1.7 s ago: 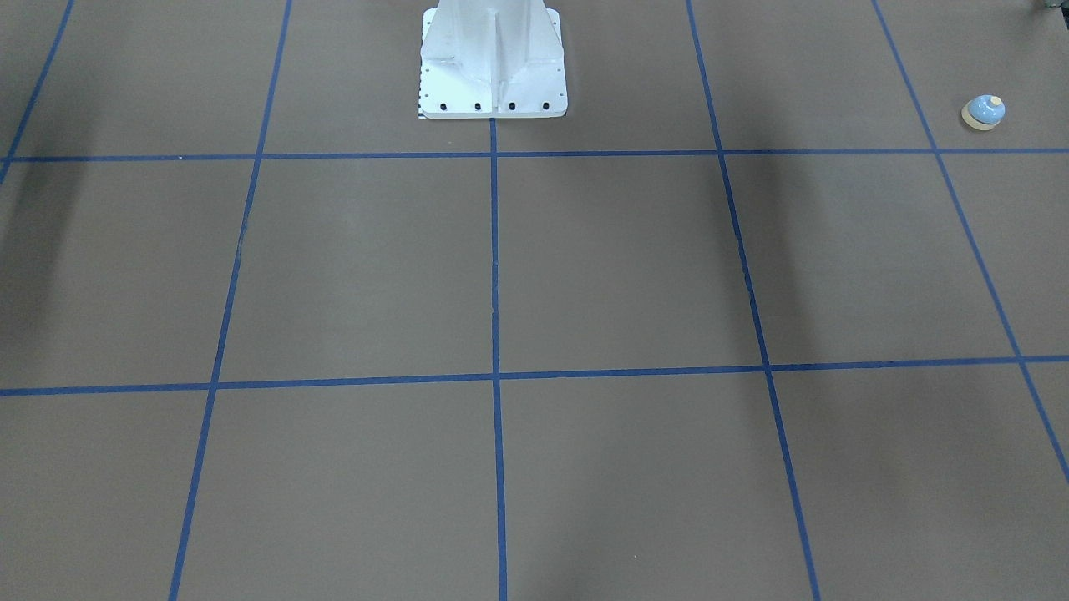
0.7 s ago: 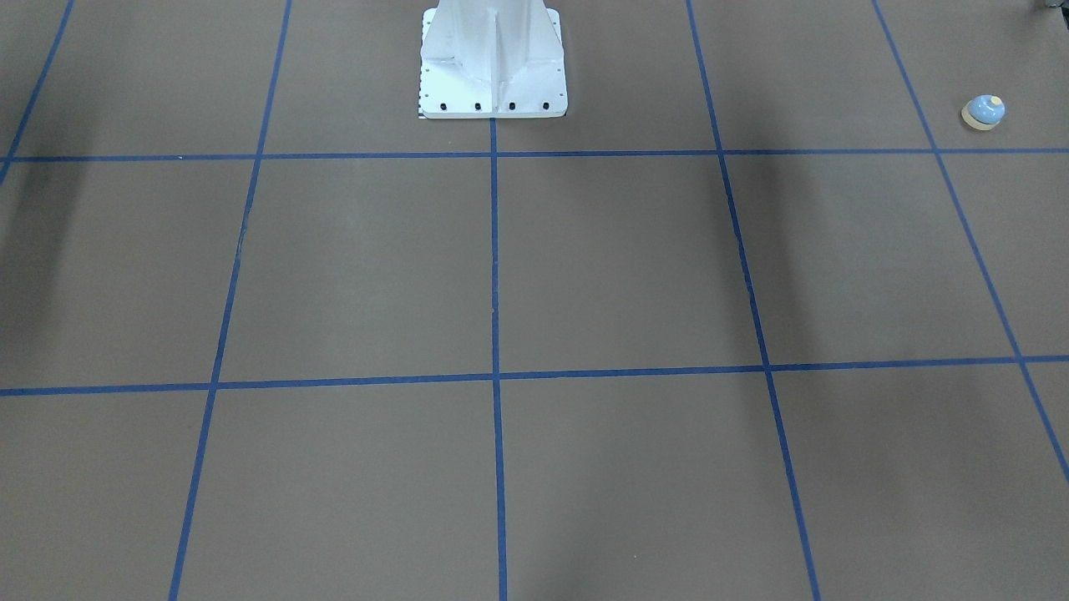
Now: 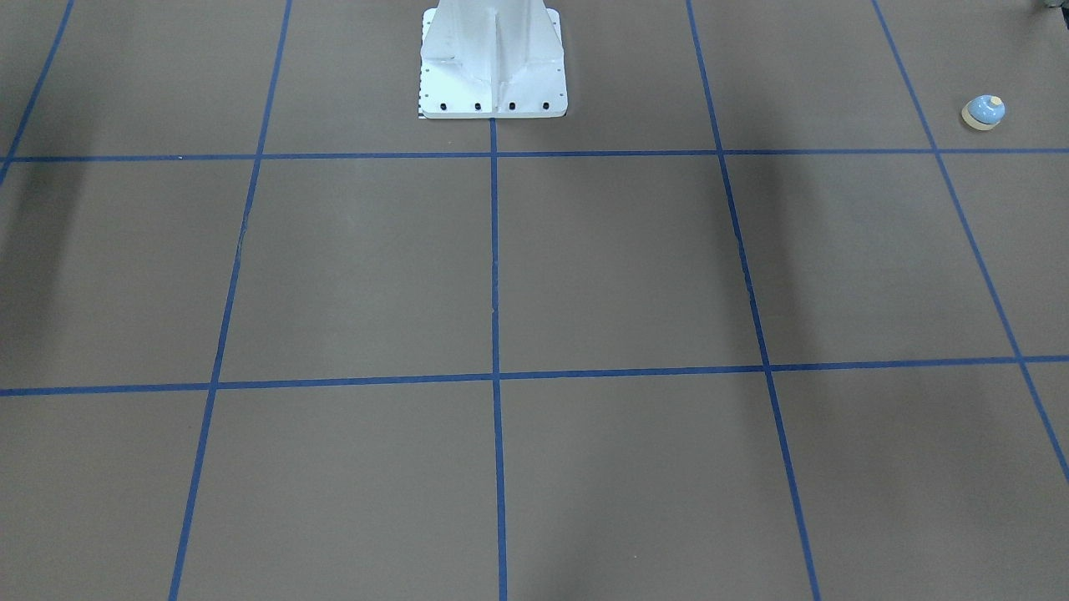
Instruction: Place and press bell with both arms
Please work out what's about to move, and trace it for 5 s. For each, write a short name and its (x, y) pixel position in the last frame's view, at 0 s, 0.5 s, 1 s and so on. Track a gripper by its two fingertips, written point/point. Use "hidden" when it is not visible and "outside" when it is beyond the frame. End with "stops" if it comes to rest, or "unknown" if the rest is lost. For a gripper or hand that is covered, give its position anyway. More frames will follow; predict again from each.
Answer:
robot's left gripper: outside outside outside outside outside (1048, 48)/(1054, 101) (994, 84)/(1012, 129) (972, 99)/(996, 139) (971, 92)/(998, 129) (968, 87)/(997, 122) (975, 87)/(1004, 122)

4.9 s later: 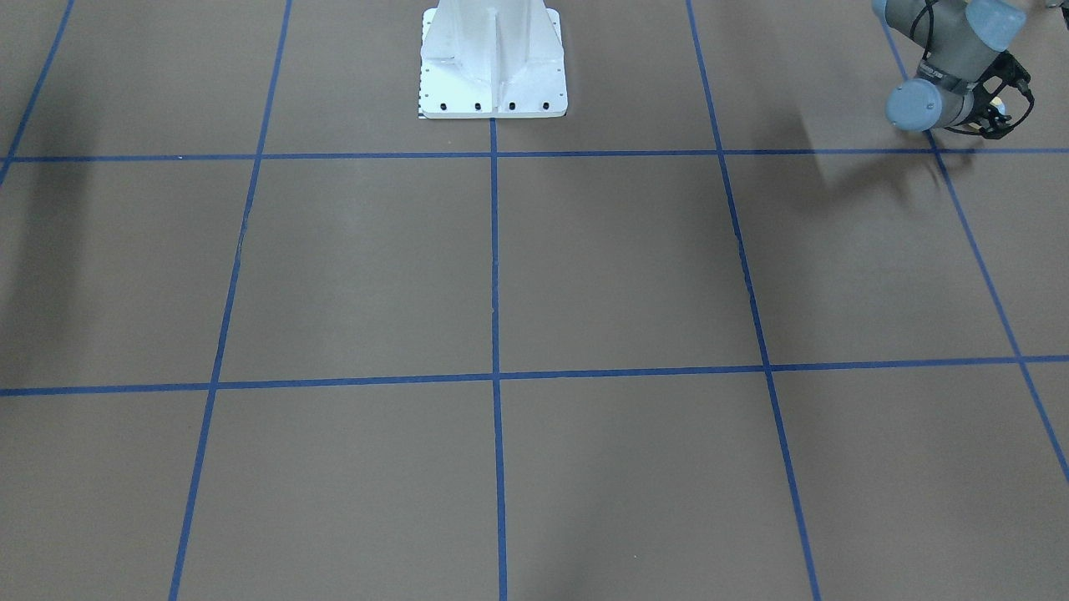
light blue call bell: (984, 112) (987, 110) (990, 107) (995, 103) (1019, 76) (1042, 52) hidden hidden (1007, 334) (895, 347) (736, 357)
robot's left gripper: (975, 86)/(1004, 121) (975, 92)/(1003, 127) (974, 93)/(1000, 125) (987, 87)/(1005, 113) (1021, 49)/(1036, 78) (1035, 40)/(1043, 74) (1059, 106)/(1060, 144) outside outside/(1065, 315) (900, 355)/(862, 382) (746, 360)/(700, 365)

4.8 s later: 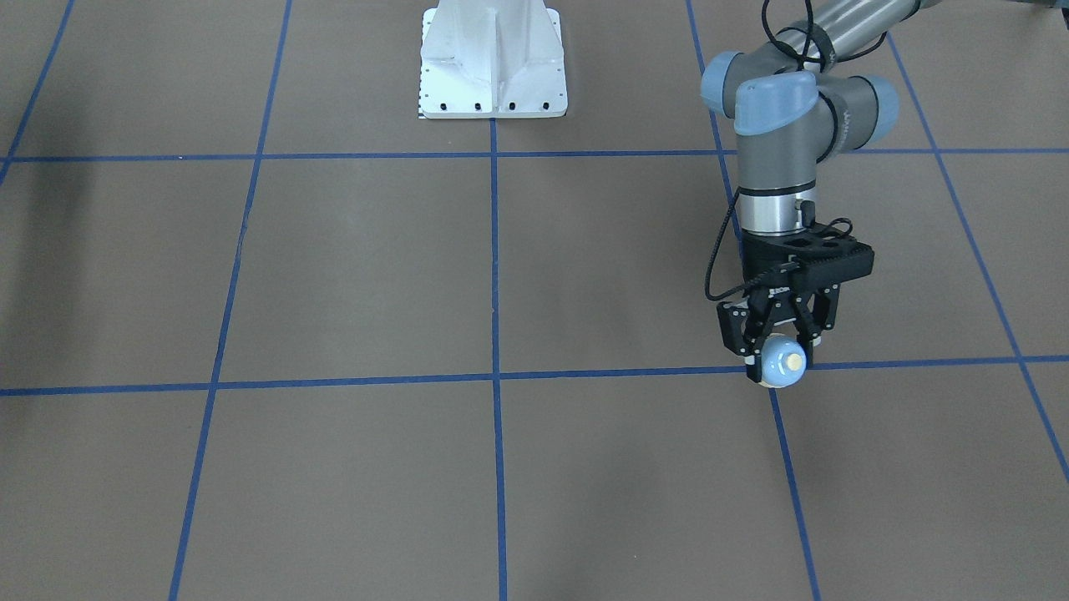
light blue call bell: (780, 361) (673, 352) (566, 343) (512, 341) (483, 342) (480, 339) (478, 335) stops
robot's left gripper: (805, 367)/(760, 380) (660, 346)/(614, 341) (567, 353)/(524, 343) (517, 355)/(475, 341) (499, 358)/(459, 345) (494, 353)/(454, 340) (494, 351)/(454, 338) (493, 348)/(453, 335) (493, 343)/(437, 323) (497, 364)/(436, 343) (591, 430)/(523, 410)

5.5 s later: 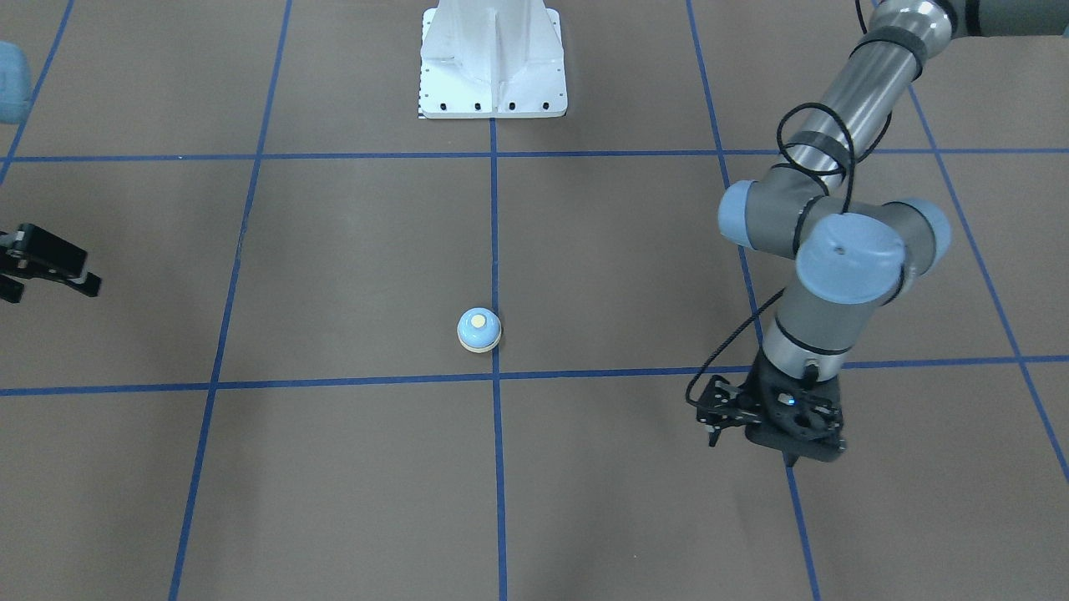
robot's left gripper: (779, 461)/(708, 441) (932, 441)/(859, 420) (1005, 425)/(929, 402) (1022, 414)/(946, 392) (1024, 409)/(950, 386) (1025, 408)/(950, 385) (1024, 407)/(950, 385) (1023, 407)/(949, 384) (1024, 407)/(950, 384) outside/(1008, 372) outside
robot's right gripper: (89, 288)/(17, 295) (264, 302)/(192, 304) (368, 298)/(320, 297) (421, 298)/(421, 298) (460, 306)/(460, 306) (478, 315)/(478, 315) (479, 319)/(479, 319) (476, 317)/(476, 317) (473, 318)/(462, 318) (368, 291)/(310, 295) (202, 263)/(127, 275)

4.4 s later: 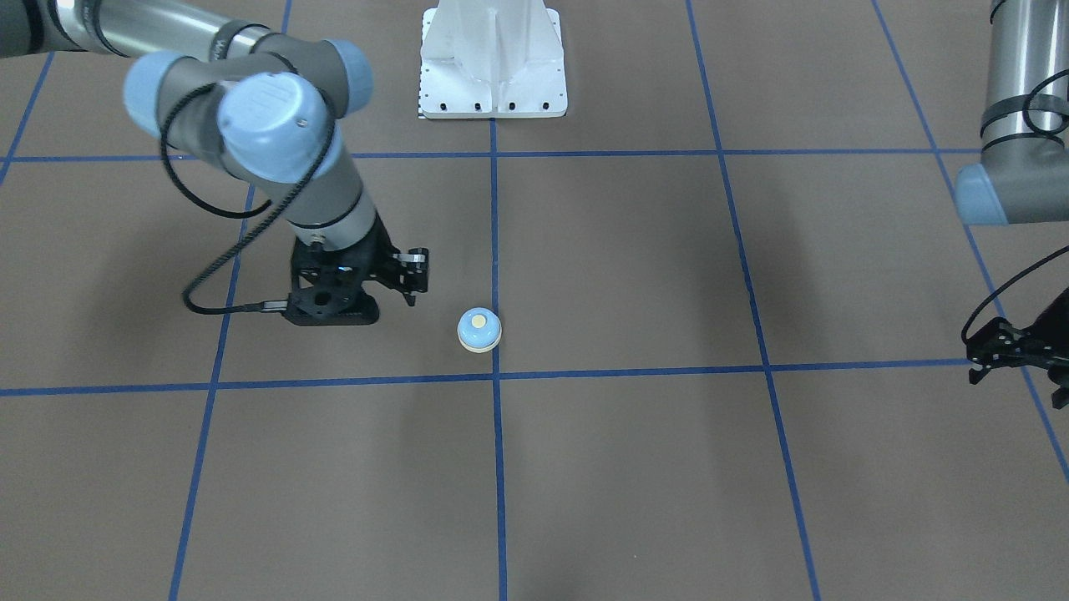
robot's left gripper: (1053, 402)/(977, 379) outside outside outside outside outside outside outside outside stops
robot's right gripper: (411, 299)/(365, 301) (256, 268)/(183, 280) (37, 249)/outside outside outside outside stops

